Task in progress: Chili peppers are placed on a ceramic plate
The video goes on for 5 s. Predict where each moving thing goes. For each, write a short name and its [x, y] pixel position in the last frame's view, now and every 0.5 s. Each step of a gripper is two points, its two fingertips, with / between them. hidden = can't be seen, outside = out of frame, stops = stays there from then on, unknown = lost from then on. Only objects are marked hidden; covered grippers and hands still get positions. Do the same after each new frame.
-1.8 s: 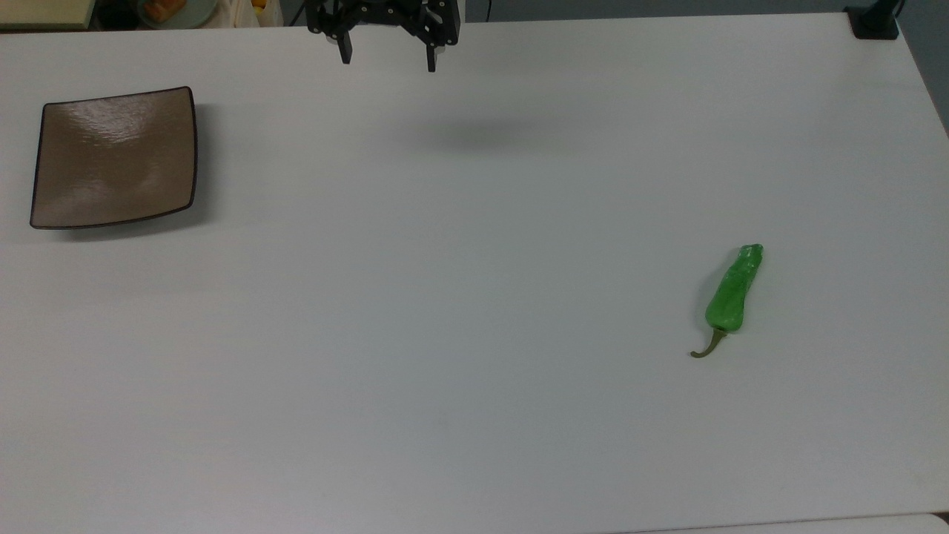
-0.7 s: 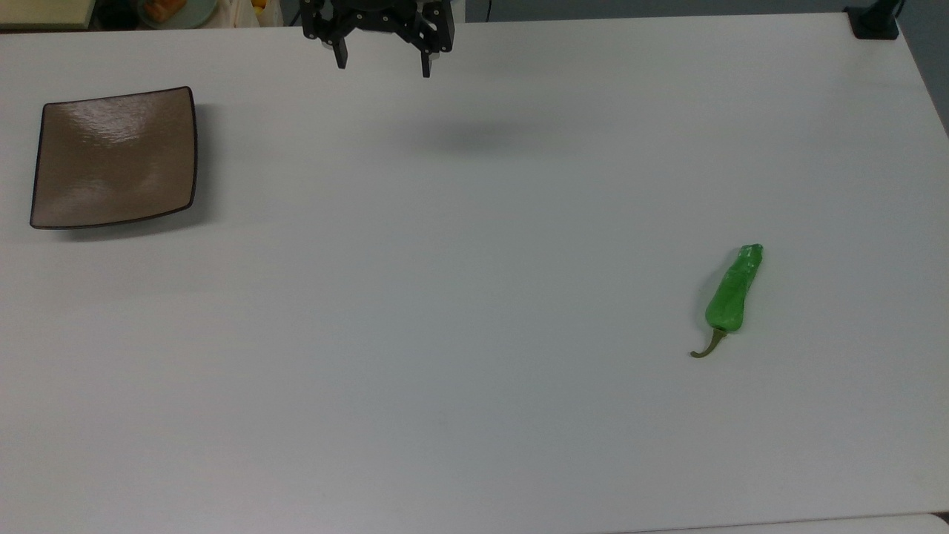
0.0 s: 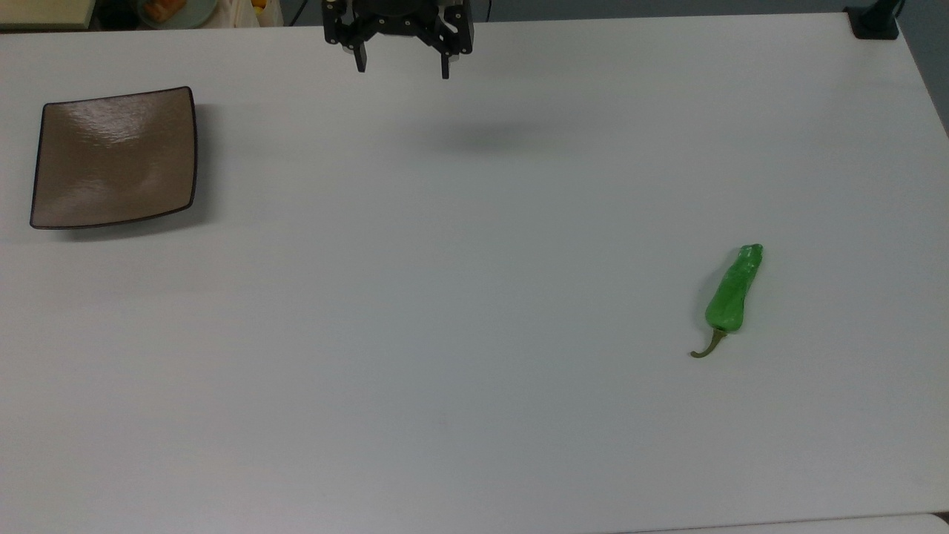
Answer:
green chili pepper: [733, 295] [733, 295] [733, 295] [733, 295] [733, 295] [733, 295] [733, 295] [733, 295] [734, 299] [732, 296] [707, 266]
gripper: [366, 67]/[442, 73] [414, 95]/[488, 107] [515, 128]/[586, 146] [614, 163]/[688, 182] [682, 216]/[754, 236] [706, 248]/[772, 271] [707, 271]/[771, 293] [713, 284]/[763, 302] [728, 297]/[751, 304] [725, 297]/[750, 302] [697, 259]/[722, 261]

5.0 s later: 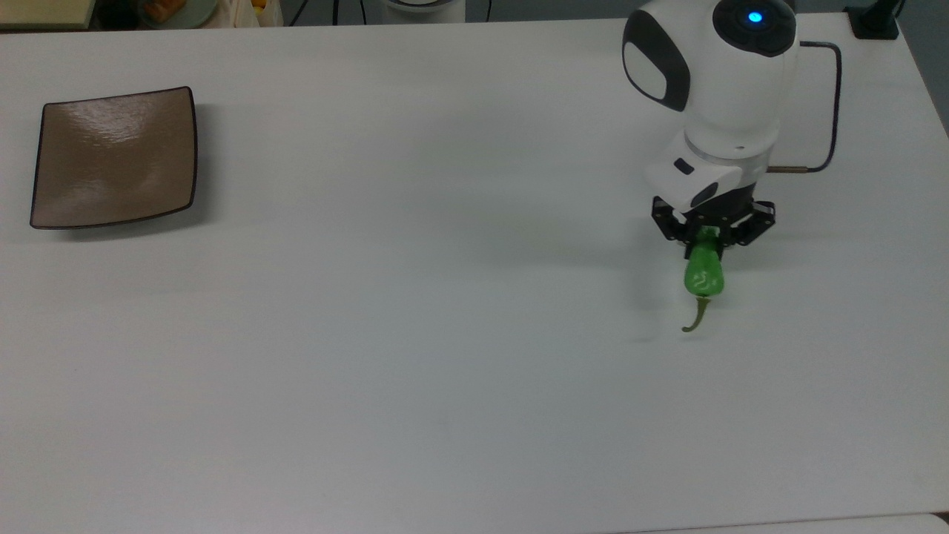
green chili pepper: [704, 263] [636, 239] [560, 212] [451, 206] [361, 197] [280, 180] [204, 174] [156, 165] [140, 166] [139, 171] [135, 175]
gripper: [692, 256]/[717, 258] [618, 226]/[642, 226] [543, 199]/[568, 198] [438, 194]/[464, 193] [339, 185]/[365, 183] [259, 169]/[286, 164] [185, 162]/[212, 156] [132, 161]/[157, 153] [104, 146]/[129, 133] [85, 151]/[147, 118] [113, 140]/[174, 105]

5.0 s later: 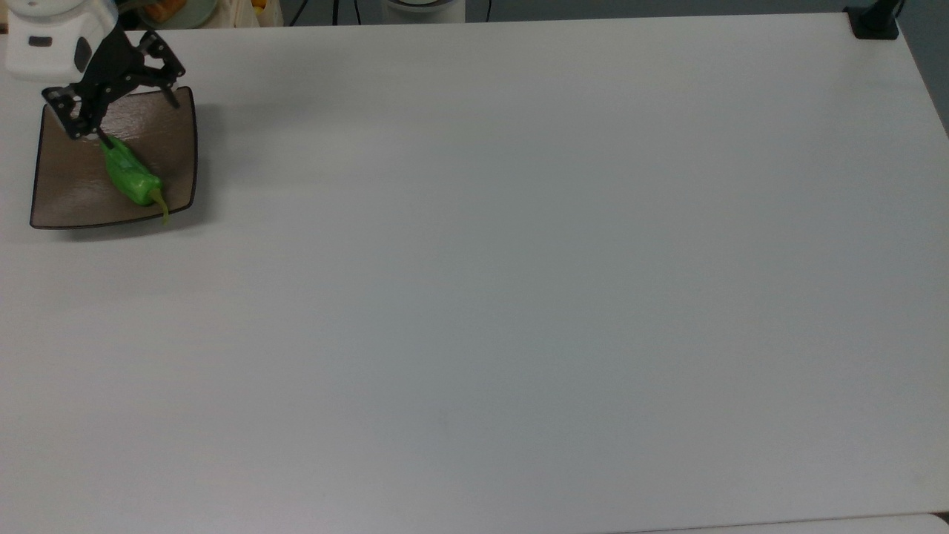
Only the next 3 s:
gripper: [108, 143]/[170, 108] [163, 111]/[230, 78] [219, 83]/[291, 56] [304, 78]/[381, 63] [360, 79]/[437, 76] [362, 87]/[438, 90] [361, 88]/[437, 92]

